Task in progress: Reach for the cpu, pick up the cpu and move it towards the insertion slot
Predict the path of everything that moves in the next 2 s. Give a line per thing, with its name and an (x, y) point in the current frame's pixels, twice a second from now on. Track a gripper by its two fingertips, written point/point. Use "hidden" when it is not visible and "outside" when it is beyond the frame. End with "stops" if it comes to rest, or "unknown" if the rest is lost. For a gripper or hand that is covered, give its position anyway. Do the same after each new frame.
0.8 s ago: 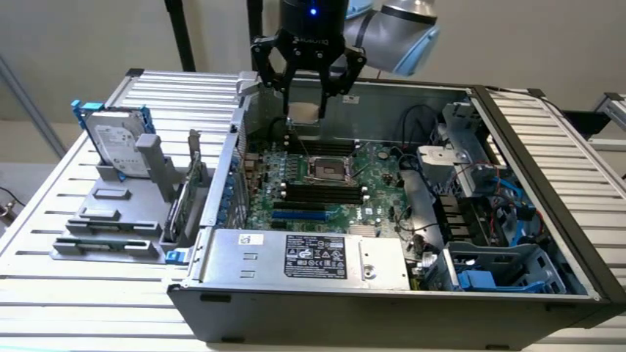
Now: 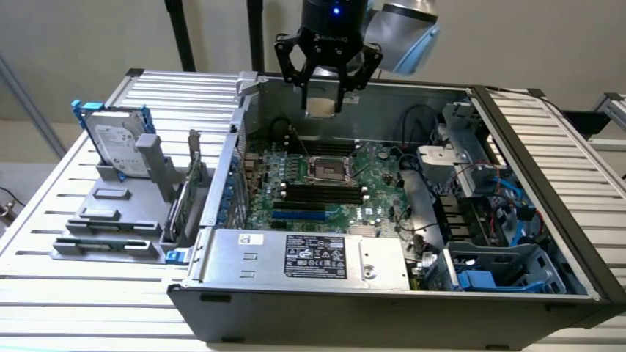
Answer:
cpu chip: (320, 108) (329, 104) (335, 103) stops
gripper: (336, 110)/(306, 107) (344, 106)/(315, 103) (351, 103)/(323, 100) stops

